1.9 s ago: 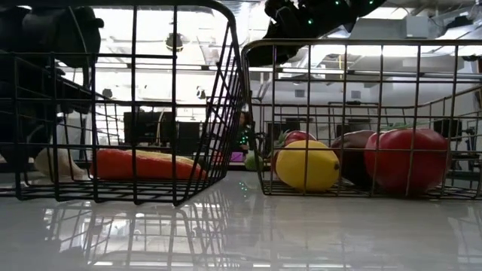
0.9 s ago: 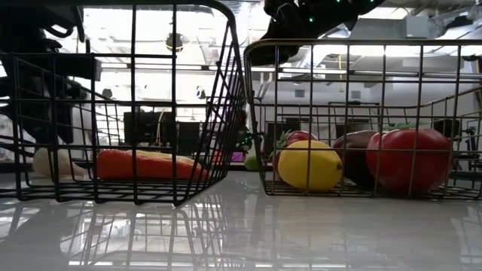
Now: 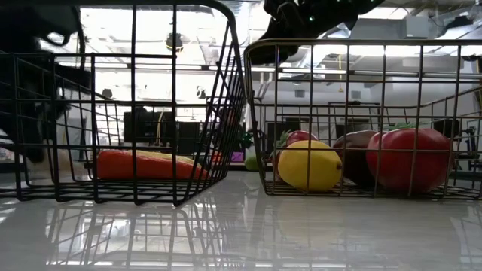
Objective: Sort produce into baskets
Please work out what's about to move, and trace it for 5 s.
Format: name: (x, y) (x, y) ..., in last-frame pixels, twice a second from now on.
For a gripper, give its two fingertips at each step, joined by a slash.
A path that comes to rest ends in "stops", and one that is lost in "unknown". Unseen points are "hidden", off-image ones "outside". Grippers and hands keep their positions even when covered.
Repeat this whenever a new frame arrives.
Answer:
white garlic bulb: (53, 164) (42, 77) (136, 57) (135, 127) (135, 141) (135, 141) (136, 141) (139, 141) (144, 141) (148, 142) (148, 142)
black wire basket: (117, 109) (117, 109) (117, 109) (117, 109) (117, 109) (117, 109) (120, 109) (123, 109) (126, 109) stops
orange carrot: (147, 166) (147, 166) (147, 166) (147, 166) (147, 166) (147, 166) (148, 166) (150, 166) (155, 166) stops
yellow corn cob: (161, 163) (161, 163) (161, 163) (161, 163) (161, 163) (161, 163) (162, 163) (165, 163) (169, 163) stops
yellow lemon: (310, 166) (310, 166) (310, 166) (310, 166) (310, 166) (310, 166) (311, 166) (313, 166) (319, 166) stops
red tomato: (410, 161) (410, 161) (410, 161) (410, 161) (410, 161) (410, 161) (411, 161) (413, 161) (418, 161) stops
dark purple fruit: (362, 158) (362, 158) (362, 158) (362, 158) (362, 158) (362, 158) (363, 158) (366, 158) (371, 158) stops
red apple: (299, 153) (299, 153) (299, 153) (299, 153) (299, 153) (299, 153) (300, 153) (302, 153) (308, 153) stops
robot's left gripper: (51, 157)/(43, 160) (54, 87)/(47, 85) (135, 64)/(131, 56) (148, 85)/(149, 81) (119, 84)/(124, 80) (88, 124)/(90, 122) (94, 142)/(95, 141) (99, 149)/(100, 152) (102, 162)/(99, 170) (102, 167)/(101, 170) (101, 163)/(101, 163)
robot's right gripper: (245, 57)/(246, 64) (248, 63)/(249, 69) (248, 63)/(249, 69) (249, 66)/(251, 71) (252, 77)/(253, 81) (249, 72)/(250, 77) stops

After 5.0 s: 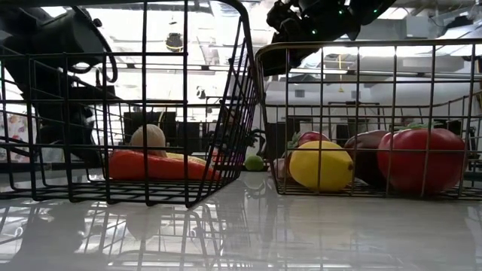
purple eggplant: hidden hidden (154, 66) (161, 99) (174, 167) (174, 172) stops
green lime: (254, 163) (254, 163) (254, 163) (254, 163) (254, 163) (254, 163) (254, 163) (254, 163) (254, 163) (247, 163) (241, 163)
orange carrot: (159, 166) (159, 166) (159, 166) (150, 166) (138, 166) stops
robot's left gripper: (101, 163)/(101, 163) (109, 128)/(109, 128) (125, 76)/(125, 76) (117, 75)/(112, 70) (139, 64)/(141, 59) (154, 65)/(158, 62) (163, 73)/(166, 70) (168, 67)/(171, 64) (172, 67)/(174, 64) (172, 69)/(174, 67) (171, 72)/(173, 70)
robot's right gripper: (249, 71)/(250, 76) (249, 71)/(250, 76) (249, 71)/(250, 77) (248, 70)/(249, 75) (246, 83)/(252, 88) (244, 135)/(251, 135) (246, 144)/(257, 143) (246, 152)/(256, 150) (247, 156)/(257, 155) (250, 160)/(254, 157) (240, 143)/(248, 142)

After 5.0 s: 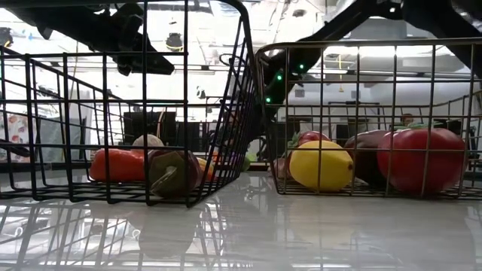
green lime: (241, 163) (241, 163) (240, 163) (239, 163) (239, 163) (241, 163) (242, 163) (244, 163) (245, 163) (245, 163) (241, 153)
robot's left gripper: (171, 72)/(173, 70) (172, 69)/(174, 66) (172, 71)/(174, 67) (172, 71)/(174, 68) (179, 77)/(182, 73) (217, 87)/(219, 84) (236, 118)/(240, 116) (244, 136)/(252, 133) (244, 150)/(256, 149) (242, 156)/(253, 155) (238, 169)/(248, 169)
robot's right gripper: (240, 143)/(248, 142) (239, 146)/(247, 147) (237, 155)/(244, 156) (239, 152)/(243, 153) (239, 99)/(241, 104) (258, 85)/(262, 92) (280, 89)/(284, 95) stops

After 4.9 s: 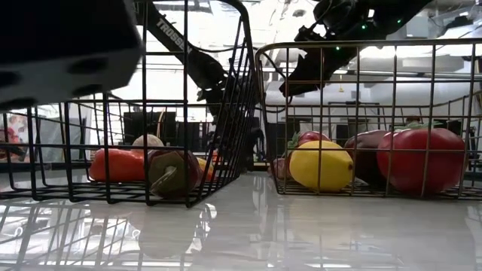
green lime: (243, 163) (232, 115) (229, 70) (256, 33) (302, 64) (360, 139) (378, 165) (381, 170) (387, 166) (413, 154) (420, 169)
bronze wire basket: (378, 119) (378, 119) (378, 119) (378, 119) (378, 119) (378, 119) (378, 119) (378, 119) (380, 115) (391, 102) (395, 115)
yellow lemon: (321, 166) (321, 166) (321, 166) (321, 166) (320, 165) (319, 165) (321, 165) (321, 166) (327, 162) (348, 149) (342, 163)
red tomato: (422, 161) (422, 161) (422, 161) (422, 161) (425, 161) (432, 160) (445, 162) (450, 163) (453, 158) (469, 145) (474, 161)
dark purple fruit: (374, 158) (374, 158) (374, 158) (374, 158) (374, 158) (376, 158) (376, 157) (377, 157) (380, 155) (393, 150) (395, 157)
red apple: (312, 153) (312, 153) (312, 153) (312, 153) (312, 153) (312, 153) (311, 154) (310, 154) (312, 154) (323, 152) (332, 154)
robot's left gripper: (239, 168)/(250, 169) (235, 158)/(241, 158) (238, 68)/(233, 54) (249, 40)/(235, 24) (312, 50)/(309, 38) (313, 73)/(313, 59) (253, 41)/(254, 32) (184, 51)/(183, 42) (170, 60)/(171, 54) (170, 60)/(171, 54) (171, 55)/(173, 48)
robot's right gripper: (280, 90)/(284, 95) (282, 93)/(285, 98) (298, 91)/(301, 96) (305, 86)/(310, 91) (306, 86)/(310, 92) (306, 87)/(310, 92) (307, 88)/(311, 93) (313, 127)/(317, 130) (344, 138)/(346, 142) (345, 138)/(347, 142) (355, 132)/(363, 127)

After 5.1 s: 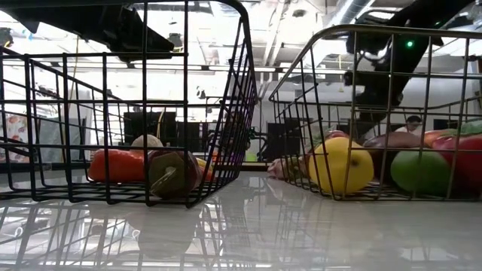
green lime: (421, 172) (426, 172) (432, 173) (437, 174) stops
bronze wire basket: (396, 117) (396, 113) (395, 110) stops
yellow lemon: (341, 166) (337, 166) (335, 166) stops
dark purple fruit: (395, 158) (404, 158) (411, 157) (417, 157) stops
red apple: (334, 154) (341, 154) (344, 154) stops
robot's right gripper: (357, 136)/(365, 130) (368, 158)/(372, 150) (365, 154)/(369, 147) (361, 155)/(363, 148) (368, 133)/(367, 134) (370, 126)/(381, 136) (336, 132)/(330, 135) (348, 147)/(326, 143) (344, 147)/(323, 144) (359, 167)/(334, 162) (339, 157)/(326, 154)

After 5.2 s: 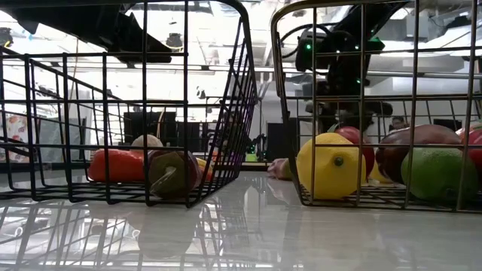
yellow lemon: (331, 166) (331, 166) (331, 166) (331, 166) (332, 166) (335, 166) (337, 166) (341, 165) stops
red apple: (348, 154) (348, 154) (348, 154) (348, 154) (346, 153) (338, 152) (329, 150) (342, 150) (349, 151) stops
yellow-orange fruit: hidden hidden hidden hidden (352, 28) (358, 88) (364, 147) hidden hidden hidden hidden
robot's left gripper: (170, 59)/(170, 54) (170, 60)/(170, 55) (170, 61)/(169, 56) (169, 61)/(169, 56) (169, 61)/(170, 56) (169, 61)/(170, 56) (169, 63)/(169, 58) (168, 65)/(168, 59) (167, 67)/(166, 60) (166, 70)/(165, 64) (161, 80)/(158, 77)
robot's right gripper: (340, 154)/(325, 151) (373, 153)/(347, 150) (378, 173)/(355, 170) (344, 98)/(331, 101) (375, 12)/(360, 48) (379, 39)/(368, 70) (341, 77)/(338, 91) (310, 144)/(313, 145) (305, 164)/(307, 162) (300, 163)/(300, 161) (310, 110)/(309, 112)

